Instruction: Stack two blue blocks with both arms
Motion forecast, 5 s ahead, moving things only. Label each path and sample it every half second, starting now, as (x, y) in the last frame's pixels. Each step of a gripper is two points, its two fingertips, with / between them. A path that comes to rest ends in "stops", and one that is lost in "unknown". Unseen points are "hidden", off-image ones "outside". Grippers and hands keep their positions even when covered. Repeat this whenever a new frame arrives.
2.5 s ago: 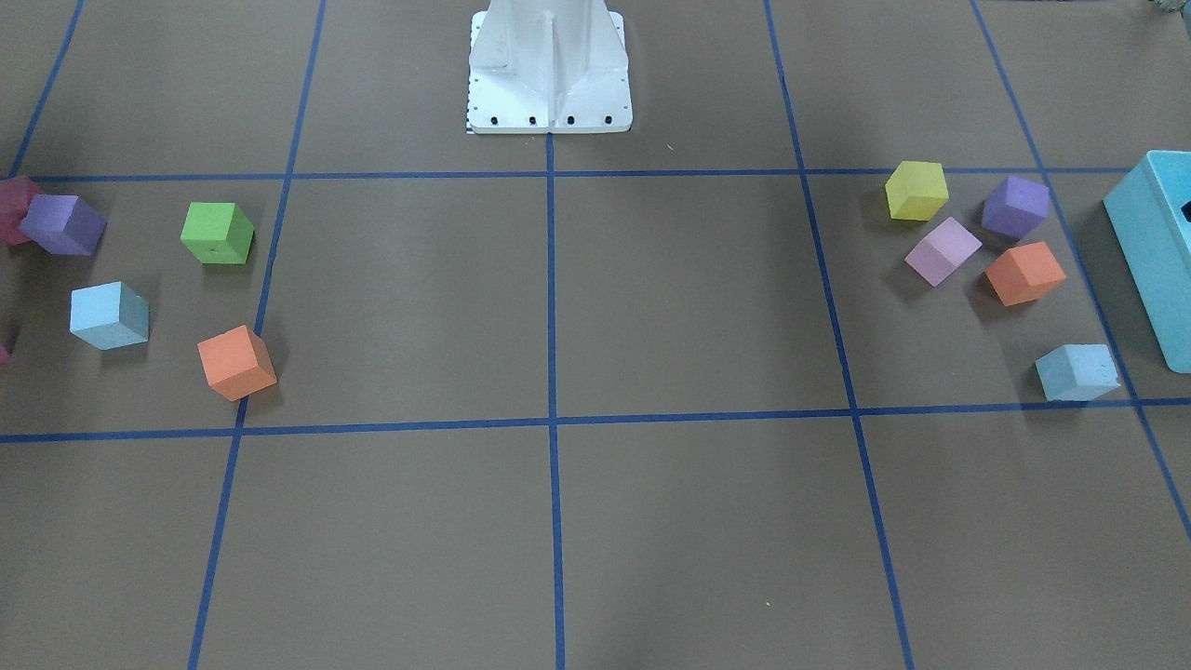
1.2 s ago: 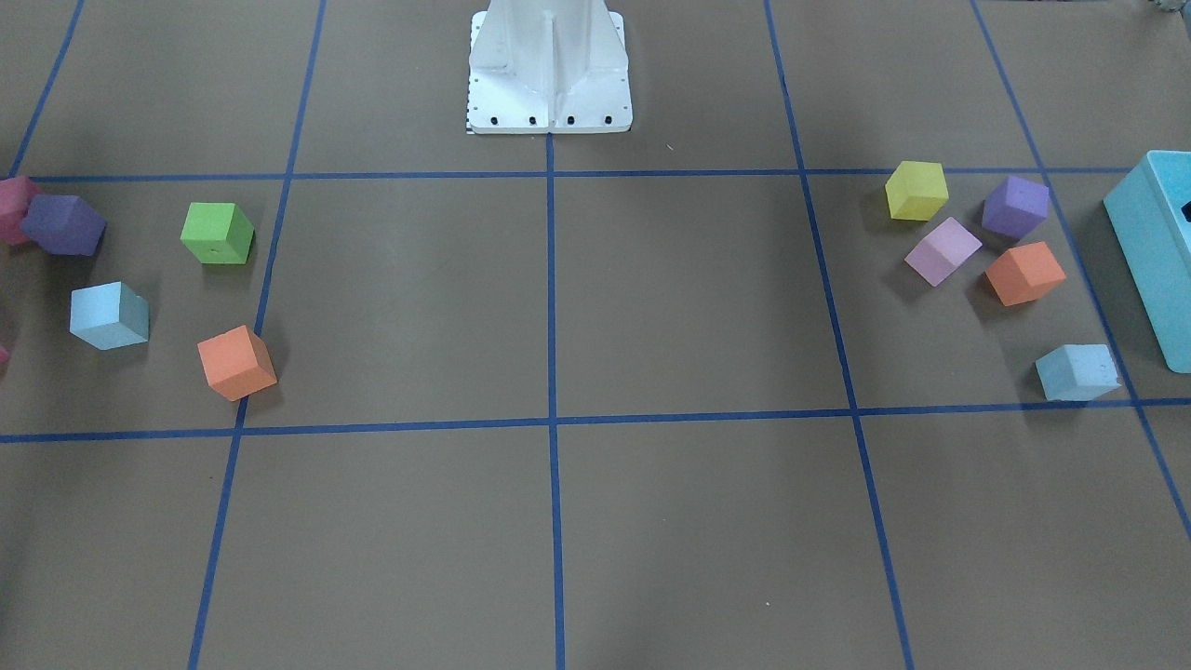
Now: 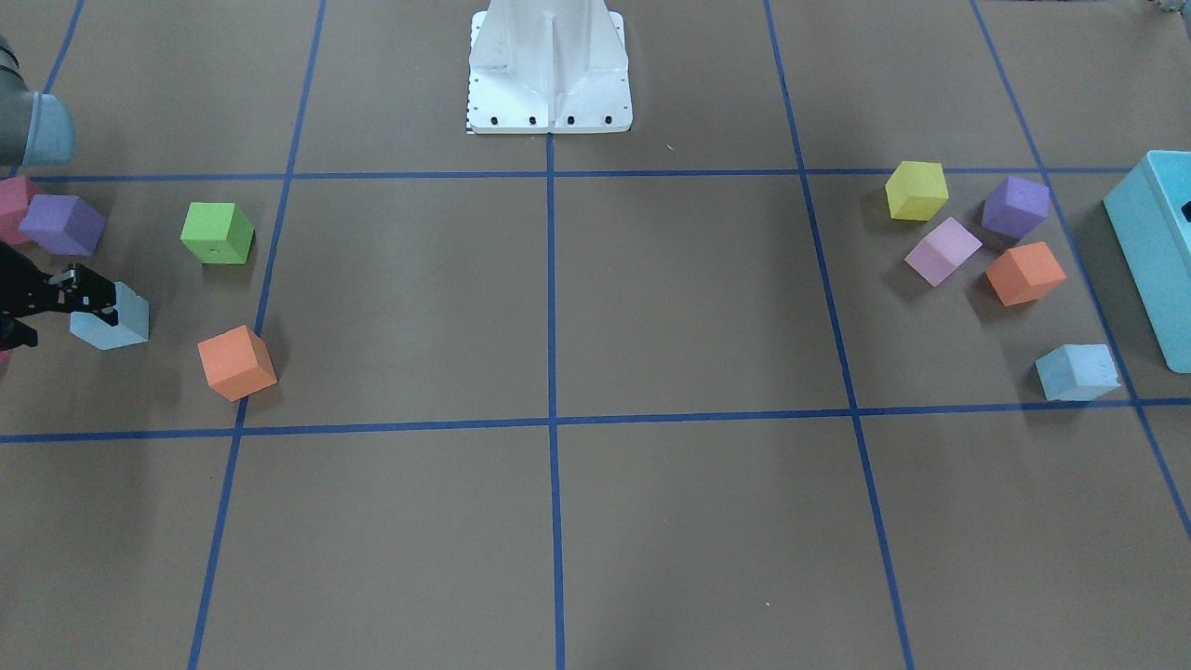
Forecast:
light blue block: (110, 314) (110, 314) (110, 314) (110, 314) (110, 314) (109, 313) (109, 307) (144, 297) (235, 280) (362, 255) (444, 259)
robot's left gripper: outside/(1189, 220) outside/(1189, 221) outside/(1189, 221) outside/(1189, 222) outside/(1189, 222) outside/(1189, 222) outside/(1189, 224) outside outside/(1155, 321) (1184, 380)/(1110, 372) (1143, 392)/(1073, 385)
robot's right gripper: (114, 321)/(39, 340) (126, 311)/(54, 330) (134, 309)/(63, 326) (142, 309)/(71, 326) (144, 311)/(80, 327) (140, 317)/(96, 328) (140, 311)/(97, 323) (165, 293)/(115, 303) (326, 269)/(278, 273) (450, 245)/(405, 246) (533, 266)/(492, 266)

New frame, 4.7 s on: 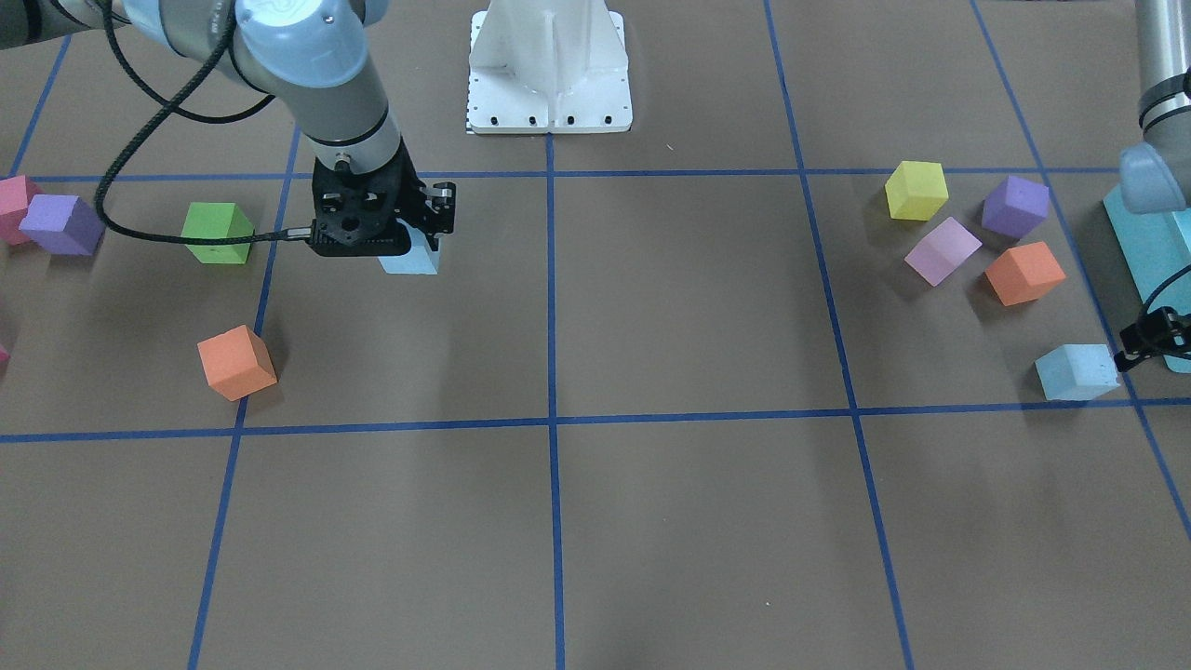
light blue block: (409, 246) (463, 265) (516, 285) (542, 298) (543, 306) (544, 312) stops
light blue block: (1077, 372) (1077, 372) (1077, 372) (1078, 372) (1080, 372) (1082, 372) (1085, 373) (1088, 374) (1067, 375) (1008, 365) (818, 318)
robot's left gripper: (1168, 386)/(1096, 378) (1135, 392)/(1067, 386) (1140, 389)/(1071, 384) (1145, 385)/(1076, 382) (1134, 384)/(1067, 380) (1130, 380)/(1063, 377) (1128, 377)/(1061, 374) (1119, 378)/(1063, 375) (1101, 382)/(1060, 379) (1028, 374)/(988, 373) (821, 308)/(778, 313)
robot's right gripper: (483, 251)/(440, 251) (547, 274)/(506, 274) (559, 295)/(519, 294) (568, 306)/(529, 304) (564, 315)/(526, 314) (562, 317)/(523, 316) (572, 319)/(508, 319) (553, 334)/(483, 334) (450, 352)/(369, 356) (176, 385)/(73, 399) outside

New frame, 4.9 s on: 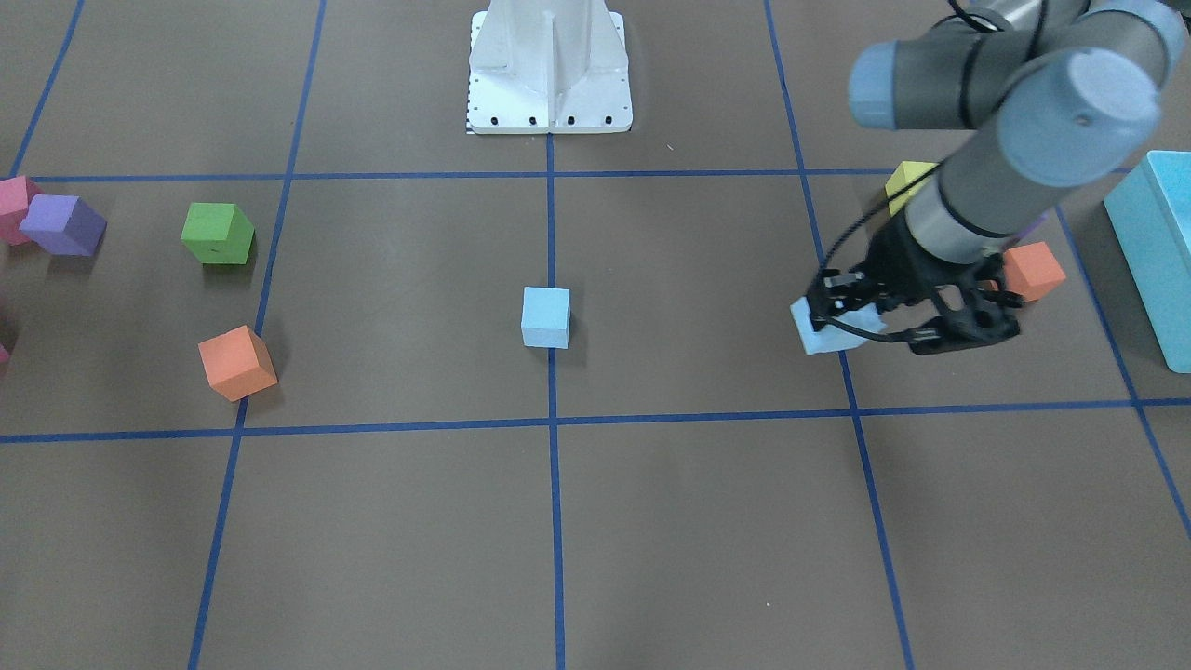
light blue block: (836, 320) (668, 296) (587, 290) (559, 296) (550, 297) stops
robot's left gripper: (849, 314)/(806, 319) (665, 282)/(622, 288) (597, 271)/(555, 277) (574, 285)/(533, 290) (575, 297)/(534, 299) (575, 290)/(536, 293) (571, 287)/(531, 289) (571, 286)/(528, 288) (579, 277)/(512, 278) (610, 266)/(536, 262) (853, 297)/(768, 284)

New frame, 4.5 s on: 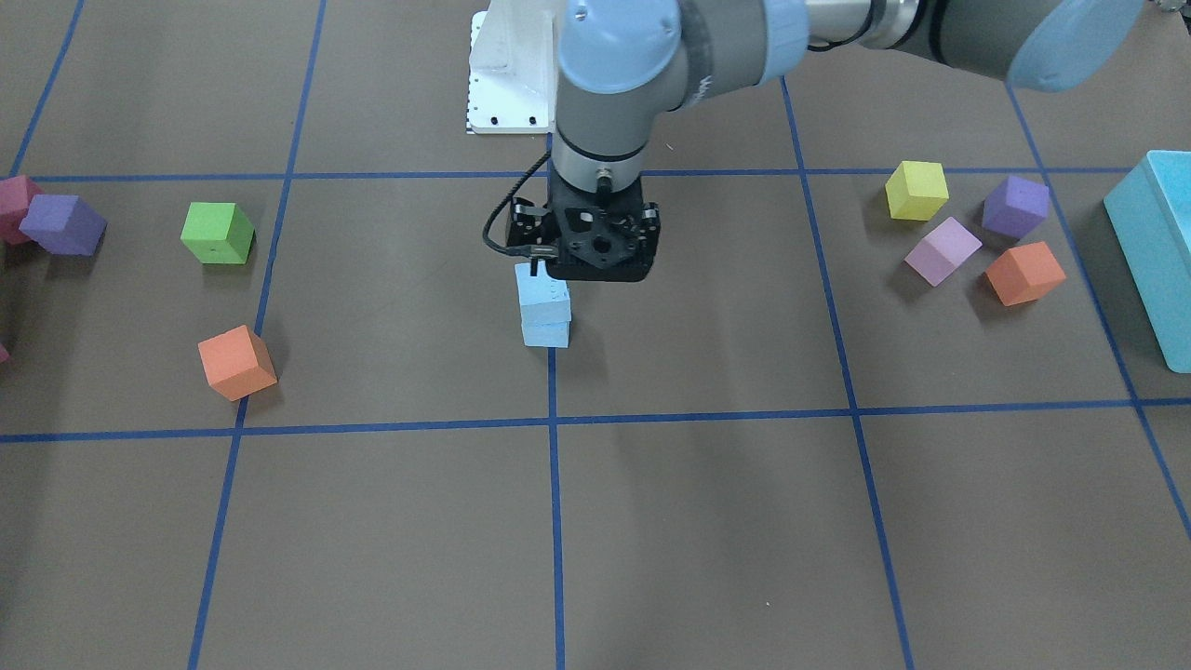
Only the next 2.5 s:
robot's left gripper: (623, 268)/(547, 263) (874, 298)/(788, 285) (1159, 291)/(1067, 272) outside outside outside

